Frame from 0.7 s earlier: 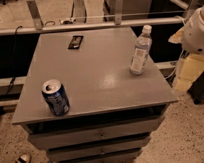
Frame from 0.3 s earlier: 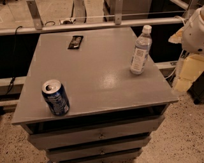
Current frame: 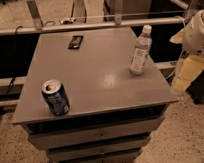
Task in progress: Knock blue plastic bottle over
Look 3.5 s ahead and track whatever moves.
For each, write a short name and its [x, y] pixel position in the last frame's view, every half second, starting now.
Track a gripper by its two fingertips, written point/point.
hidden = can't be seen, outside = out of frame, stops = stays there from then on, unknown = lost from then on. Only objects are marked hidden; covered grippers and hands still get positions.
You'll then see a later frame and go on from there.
clear plastic water bottle: [141, 52] [141, 52] [141, 52] [140, 51] [135, 51] [119, 46] [103, 41] [92, 38]
robot gripper: [176, 92]/[171, 40] [166, 87]/[170, 41] [155, 83]/[164, 43] [143, 80]/[155, 45] [130, 78]/[142, 44] [126, 79]/[138, 45] [122, 80]/[133, 46] [120, 80]/[130, 46]

